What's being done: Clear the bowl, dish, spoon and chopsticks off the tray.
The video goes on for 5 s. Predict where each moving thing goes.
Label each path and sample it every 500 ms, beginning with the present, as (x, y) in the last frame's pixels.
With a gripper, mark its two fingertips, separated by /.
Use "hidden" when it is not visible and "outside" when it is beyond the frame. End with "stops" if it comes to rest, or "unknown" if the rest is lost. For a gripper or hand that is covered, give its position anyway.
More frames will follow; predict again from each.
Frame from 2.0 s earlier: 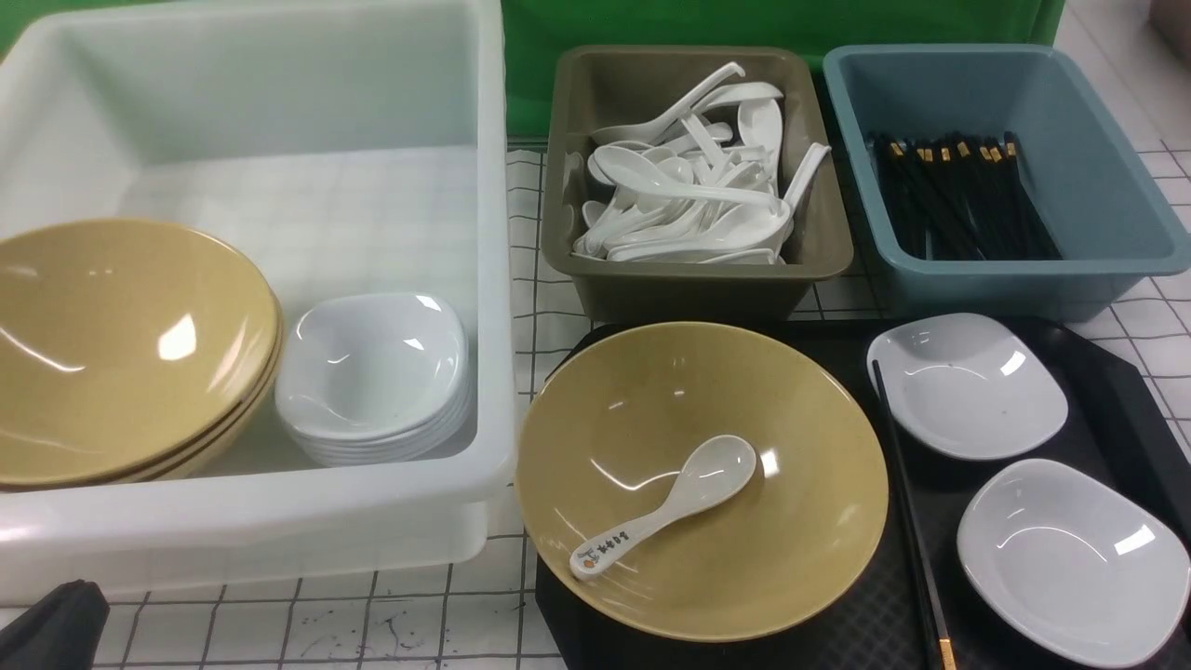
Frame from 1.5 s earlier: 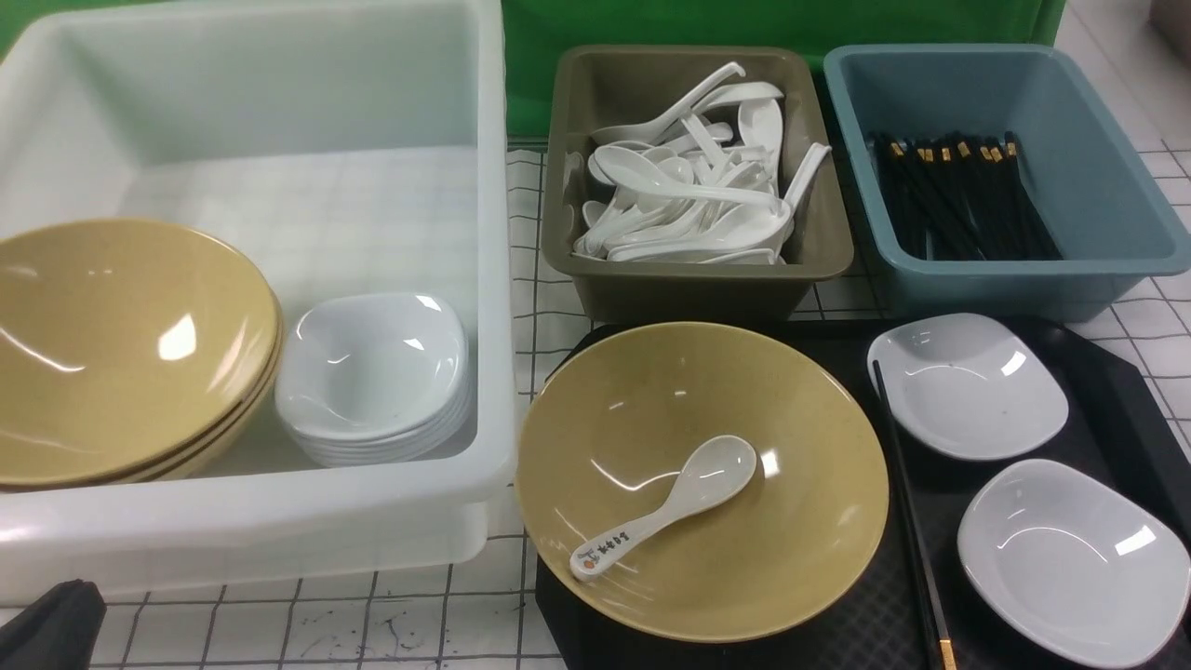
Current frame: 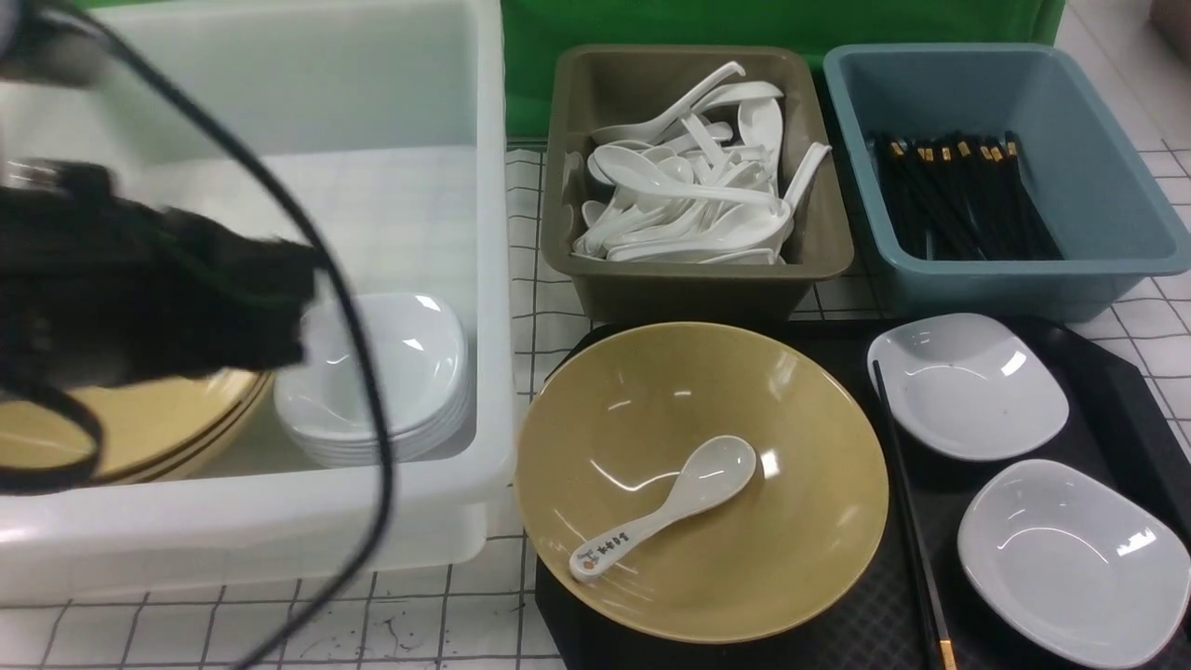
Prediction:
white soup spoon: (668, 504) (665, 493) (662, 481) (709, 365) (718, 149) (692, 186) hidden hidden (664, 212) stops
large tan bowl: (703, 480) (703, 480) (703, 480) (703, 480) (703, 480) (703, 477) (702, 469) (761, 459) (680, 300) (92, 145) (85, 291)
robot's left gripper: (293, 269)/(294, 270) (676, 438)/(693, 460) (645, 491)/(668, 548) (711, 417)/(712, 418) (718, 141)/(741, 157) (631, 196)/(685, 243) (612, 339)/(657, 384) (660, 370)/(673, 382) (649, 72)/(652, 74) outside outside
robot's right gripper: outside (1185, 609)/outside (1128, 620)/(1134, 616) (1127, 613)/(1133, 608) (1127, 602)/(1134, 598) (1126, 602)/(1133, 598) stops

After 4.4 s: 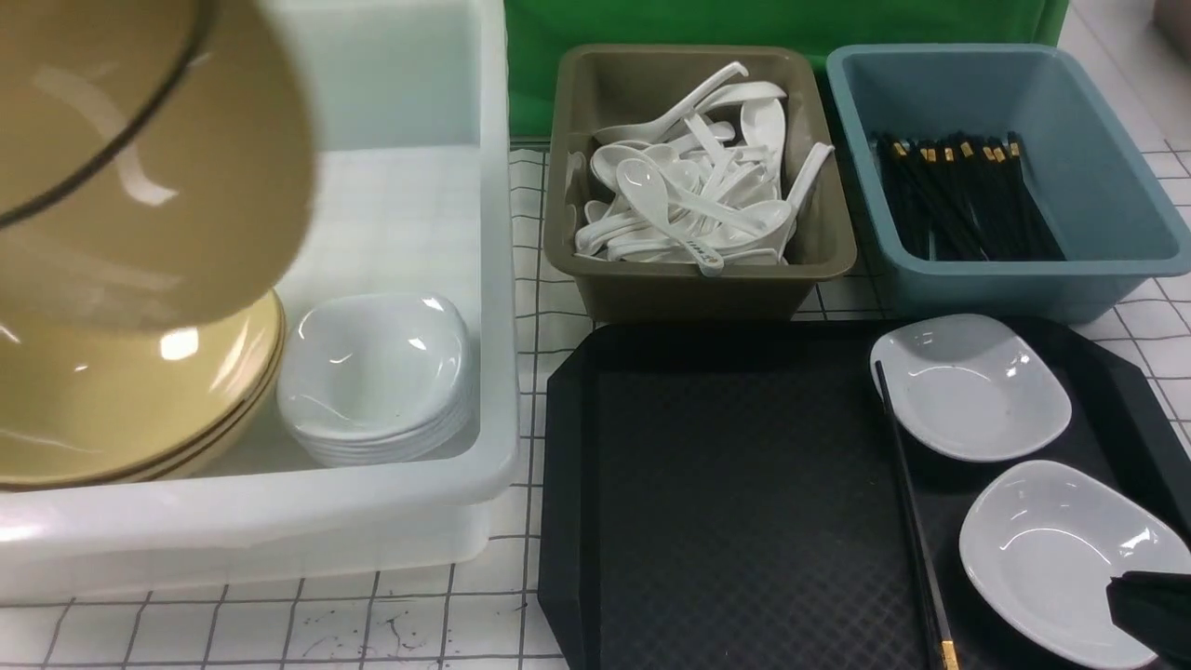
large tan bowl: (93, 115) (86, 262) (93, 324) (108, 331) stops
black chopstick with gold band: (916, 519) (916, 519) (916, 519) (916, 519) (916, 519) (905, 523) (848, 543) (794, 557) (783, 533) (798, 369) (960, 111)
robot's left gripper: outside outside outside (13, 164)/(18, 163) (166, 362)/(167, 362) (185, 422)/(186, 422) (189, 421)/(190, 421) (182, 406)/(183, 406) (182, 405)/(183, 406) (183, 406)/(183, 406) (193, 422)/(194, 423)
robot's right gripper: (1119, 605)/(1132, 596) (1118, 605)/(1132, 595) (1117, 605)/(1132, 595) (1142, 590)/(1167, 580) (1067, 507)/(1147, 484) (914, 527)/(981, 509) (868, 545)/(895, 535) (877, 561)/(886, 554) (822, 646)/(841, 626) (891, 431)/(899, 420) (982, 66)/(999, 61)

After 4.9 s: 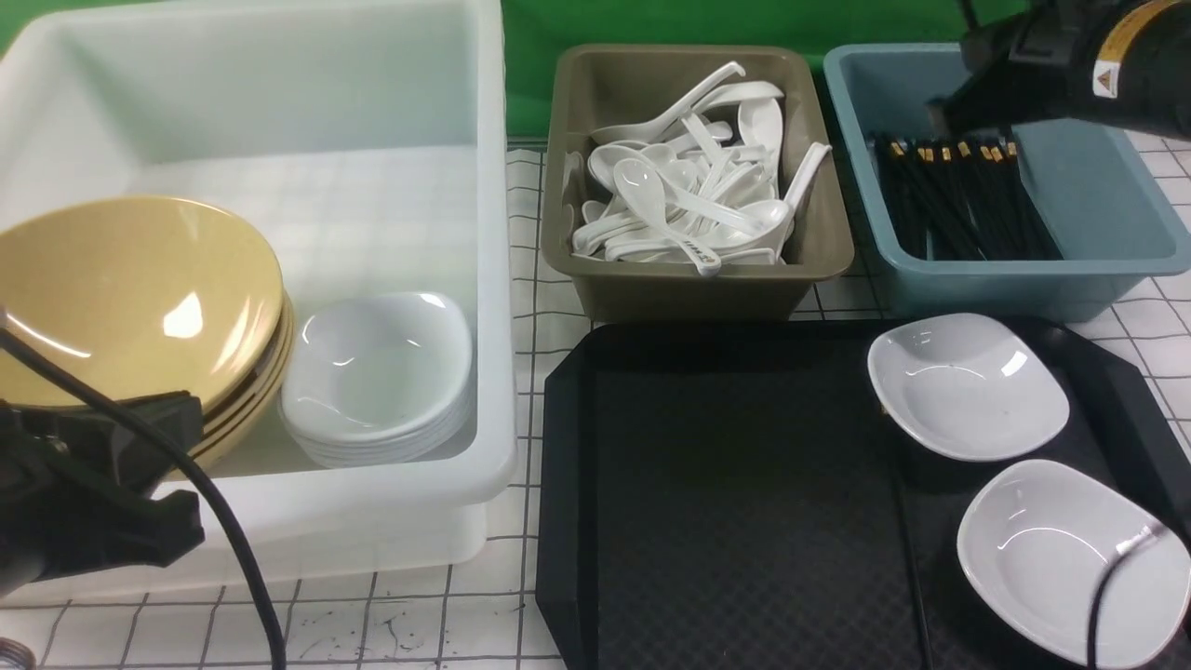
black chopstick with gold band: (953, 89) (988, 199) stops
black chopstick with gold band: (904, 519) (904, 519) (866, 529) (828, 539) (830, 529) (852, 513) (852, 504) (904, 351) (1001, 102) (975, 167) (964, 195)
robot's left gripper: (191, 416)/(192, 416) (194, 421)/(194, 421) (199, 419)/(199, 419) (200, 419)/(200, 419) (198, 420)/(198, 420) (198, 420)/(198, 420) (198, 420)/(198, 420) (196, 416)/(196, 416) (194, 413)/(194, 413) (182, 408)/(182, 408) (57, 427)/(59, 428)
robot's right gripper: (968, 58)/(980, 51) (998, 195)/(1048, 184) (882, 501)/(926, 485) (845, 530)/(863, 522) (807, 457)/(811, 454) (904, 355)/(915, 350) (835, 505)/(858, 487) (815, 459)/(822, 453) outside (947, 128)/(997, 119) (997, 397)/(1051, 387)

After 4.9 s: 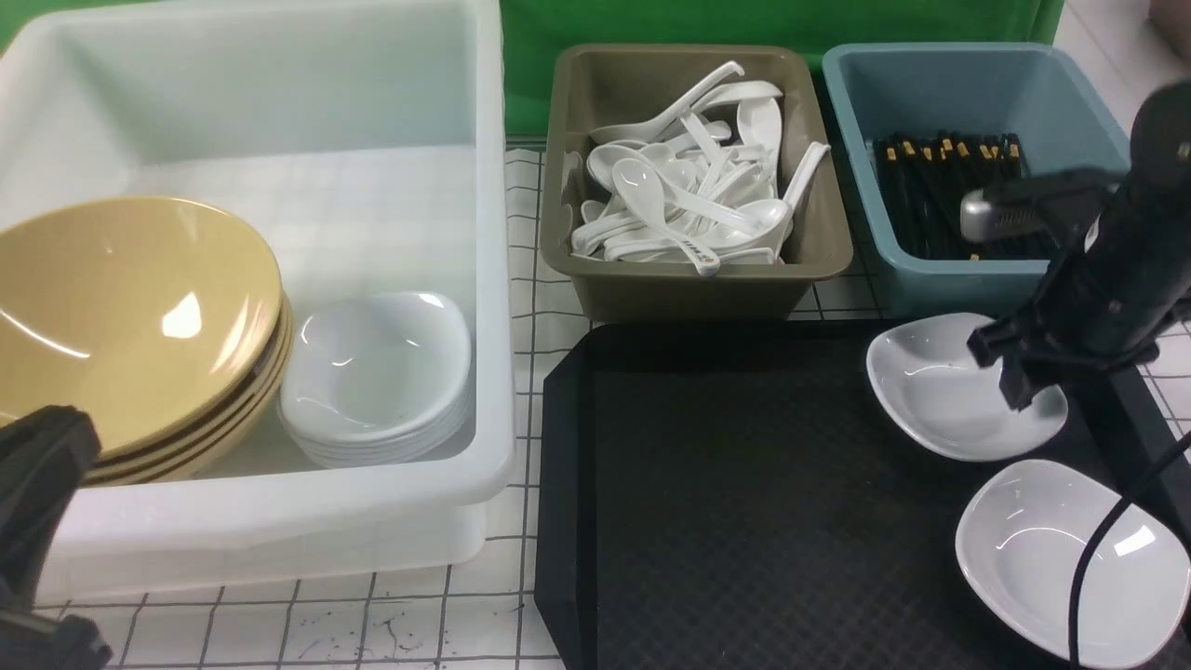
small white dish: (968, 385) (996, 380) (996, 380) (940, 381) (850, 331) (517, 318) (386, 354) (379, 360) stops
small white dish: (1074, 562) (1074, 562) (1074, 562) (1074, 562) (1074, 562) (1074, 562) (1074, 562) (1074, 562) (1074, 562) (980, 549) (639, 369)
robot's left gripper: (83, 430)/(84, 430) (36, 419)/(38, 420) (35, 418)/(37, 418) (35, 418)/(37, 418) (35, 418)/(37, 418) (43, 424)/(44, 424) (43, 423)/(44, 423) (43, 421)/(44, 421) (37, 416)/(38, 416) stops
robot's right gripper: (1008, 391)/(1063, 379) (987, 408)/(1034, 400) (1051, 388)/(1107, 387) (995, 390)/(1018, 392) (918, 307)/(926, 306) (441, 235)/(452, 233) (436, 270)/(487, 251) (997, 407)/(1055, 371) (1055, 479)/(1114, 465) (1029, 539)/(1056, 535) (886, 334)/(893, 333)

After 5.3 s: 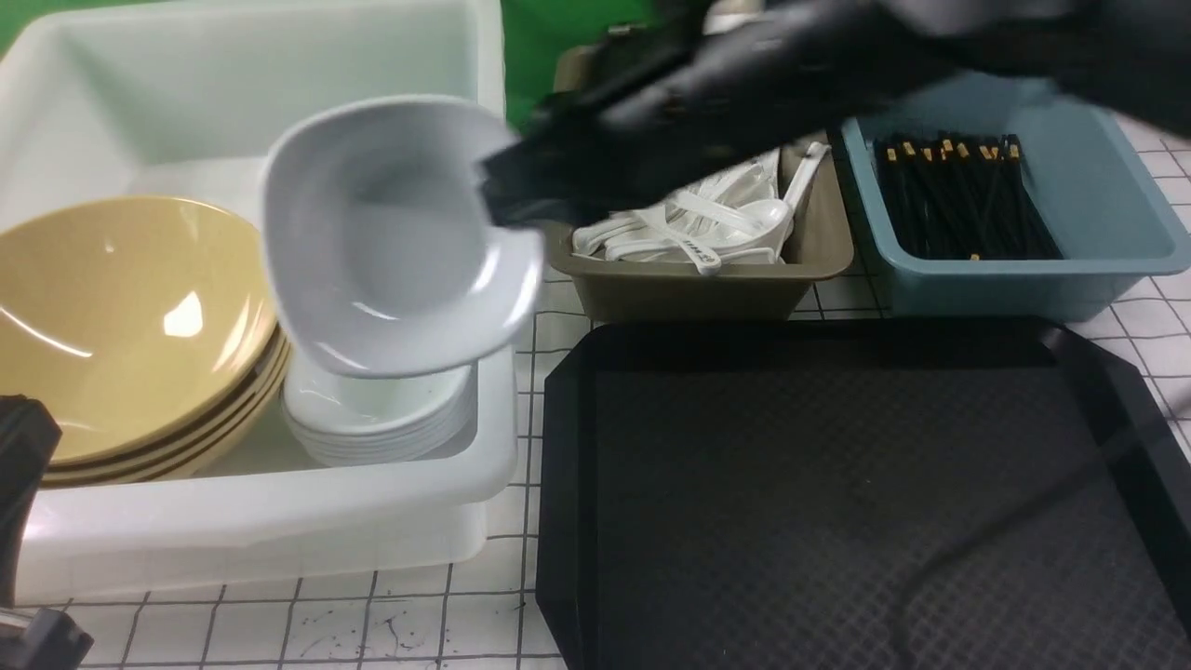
small white dish: (400, 236) (374, 329) (373, 348) (379, 348) stops
robot's left gripper: (36, 417)/(38, 418) (37, 418)/(38, 418) (34, 416)/(36, 416) (33, 415)/(35, 415) (45, 426)/(47, 426) (108, 483)/(109, 484) (129, 505)/(130, 505) (129, 513)/(130, 513) (70, 604)/(72, 604) (96, 610)/(98, 610) (96, 610)/(98, 610)
robot's right gripper: (491, 198)/(501, 195) (419, 290)/(448, 278) outside (1031, 254)/(1037, 249) (1030, 553)/(1035, 547) outside outside stops

